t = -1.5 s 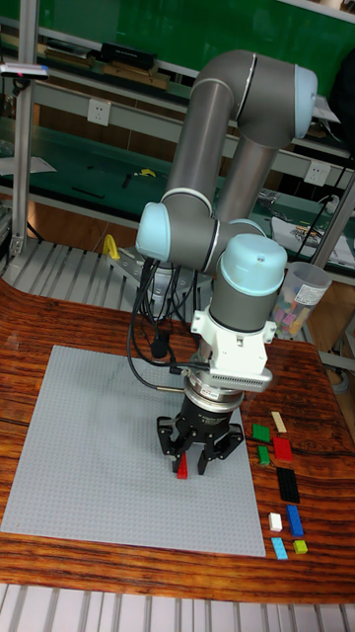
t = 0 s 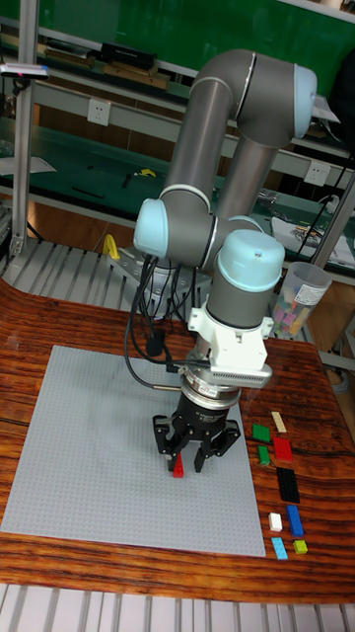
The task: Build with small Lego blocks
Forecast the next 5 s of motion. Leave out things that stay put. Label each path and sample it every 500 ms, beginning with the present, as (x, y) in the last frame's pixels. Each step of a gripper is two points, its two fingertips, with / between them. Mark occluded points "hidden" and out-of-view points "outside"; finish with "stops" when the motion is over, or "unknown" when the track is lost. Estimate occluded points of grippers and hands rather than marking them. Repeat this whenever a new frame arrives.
black two-finger gripper: (171, 469)/(197, 471) (170, 468)/(197, 470) (170, 467)/(196, 469) (169, 465)/(196, 467) (170, 460)/(195, 461) (170, 458)/(189, 459) (171, 457)/(181, 458) (170, 457)/(175, 457) (166, 457)/(171, 458) (162, 458)/(167, 459) (161, 458)/(166, 459)

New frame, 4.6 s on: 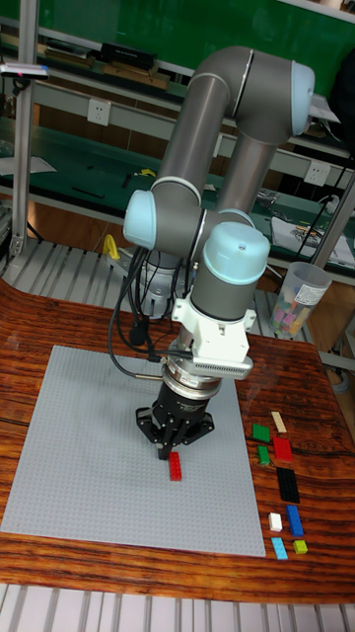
black two-finger gripper: (161, 458)/(166, 459) (161, 458)/(166, 459) (161, 458)/(166, 459) (161, 458)/(166, 459) (163, 460)/(168, 460) (165, 461)/(169, 462) (166, 459)/(170, 459) (166, 455)/(170, 455) (166, 452)/(171, 453) (167, 450)/(172, 451) (169, 450)/(174, 450)

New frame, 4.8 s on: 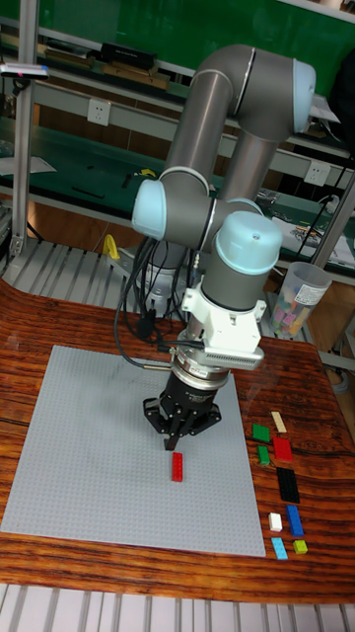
black two-finger gripper: (168, 449)/(172, 449) (175, 454)/(179, 454) (183, 458)/(187, 459) (189, 462)/(194, 463) (194, 464)/(198, 465) (193, 464)/(198, 464) (190, 465)/(195, 465) stops

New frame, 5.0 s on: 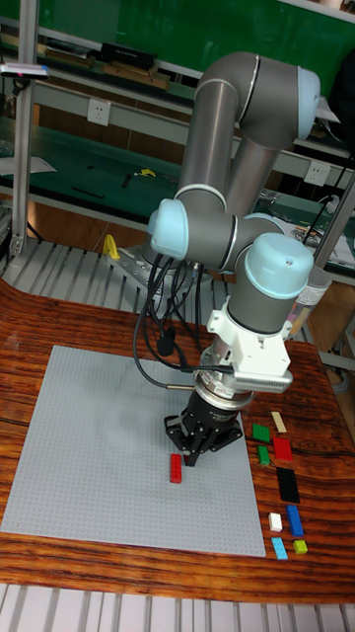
black two-finger gripper: (187, 464)/(192, 465) (191, 465)/(196, 465) (195, 465)/(199, 466) (198, 465)/(202, 466) (192, 466)/(197, 467) (187, 467)/(192, 468) (184, 469)/(189, 470) (183, 469)/(187, 470) stops

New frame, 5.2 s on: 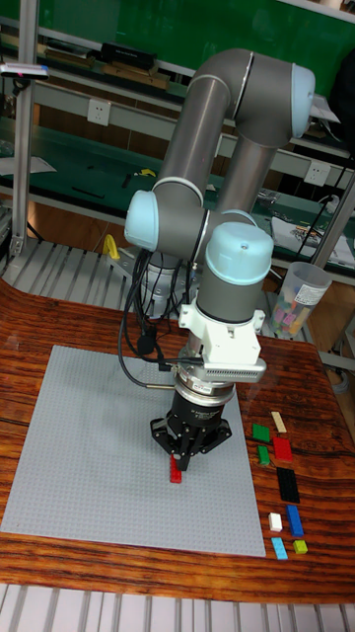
black two-finger gripper: (180, 469)/(184, 470) (179, 472)/(183, 473) (179, 469)/(183, 469) (179, 464)/(183, 464) (179, 461)/(183, 461) (181, 460)/(185, 461) (200, 460)/(205, 460) (211, 461)/(215, 462) (222, 462)/(226, 463) (229, 464)/(233, 464) (230, 465)/(234, 465)

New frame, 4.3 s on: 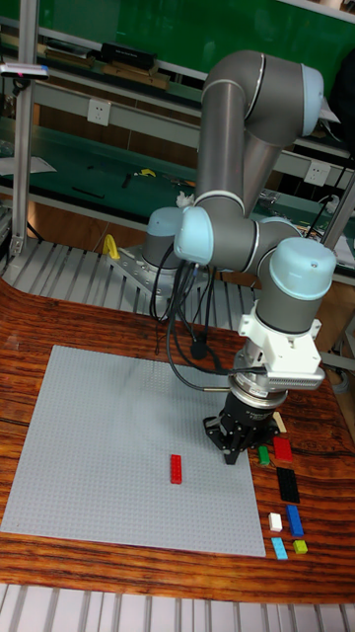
black two-finger gripper: (228, 463)/(232, 464) (229, 464)/(234, 465) (231, 466)/(235, 466) (233, 465)/(238, 466) (236, 464)/(241, 465) (243, 462)/(248, 462) (255, 470)/(260, 471) (271, 487)/(275, 488) (282, 499)/(286, 500) (286, 506)/(297, 506) (288, 511)/(308, 509)

